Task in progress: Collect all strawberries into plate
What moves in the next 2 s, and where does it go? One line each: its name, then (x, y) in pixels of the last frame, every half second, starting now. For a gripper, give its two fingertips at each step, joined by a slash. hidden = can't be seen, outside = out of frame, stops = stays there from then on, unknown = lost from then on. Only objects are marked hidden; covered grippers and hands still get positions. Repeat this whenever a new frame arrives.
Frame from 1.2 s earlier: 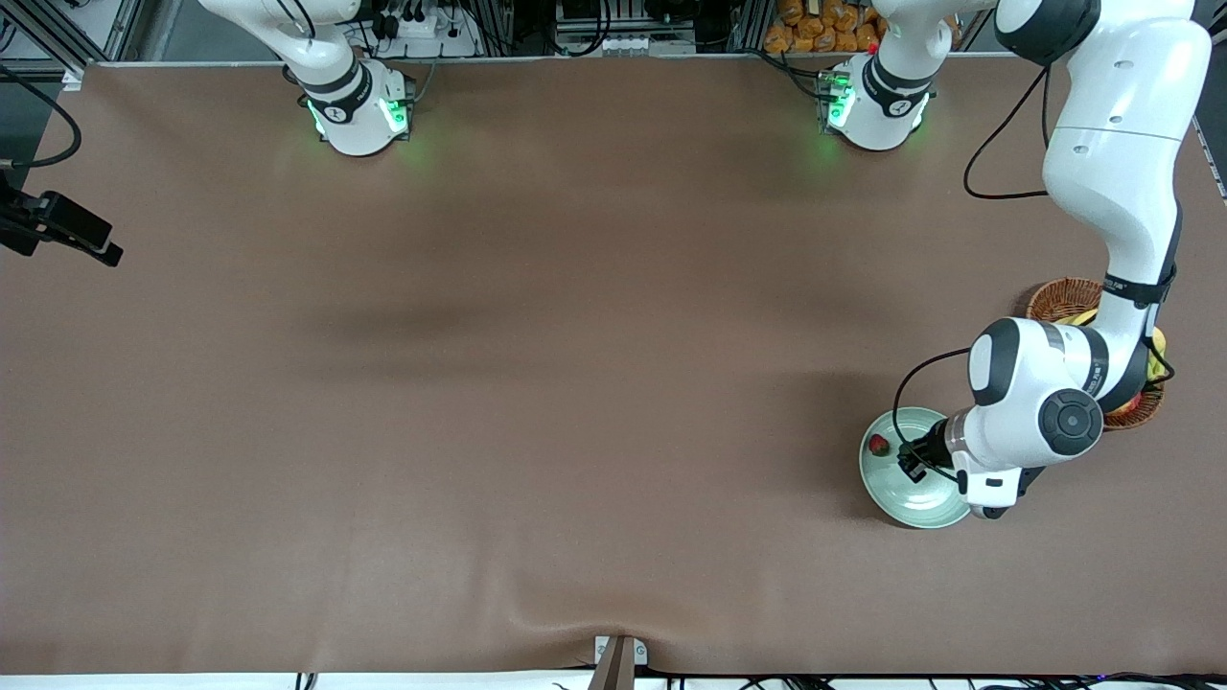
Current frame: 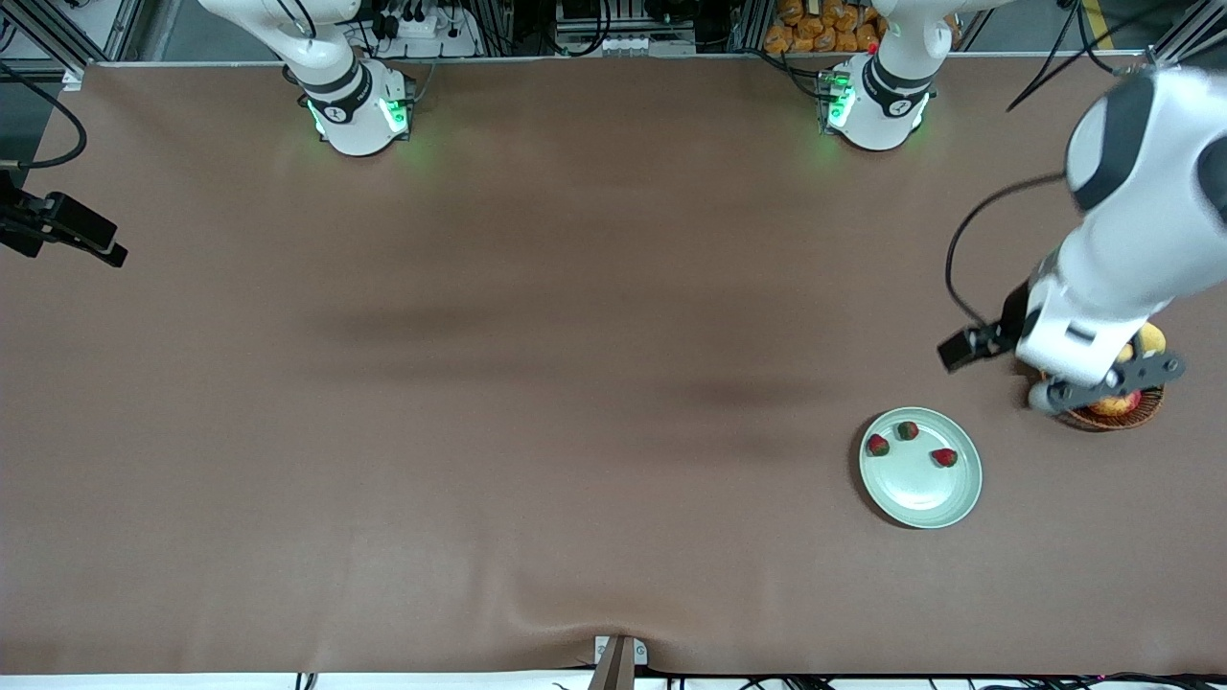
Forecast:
robot's left gripper: (951, 364)/(1020, 345) (1025, 255)/(1109, 253) (1019, 220)/(1105, 221) (1016, 209)/(1101, 211) (1011, 208)/(1095, 211)

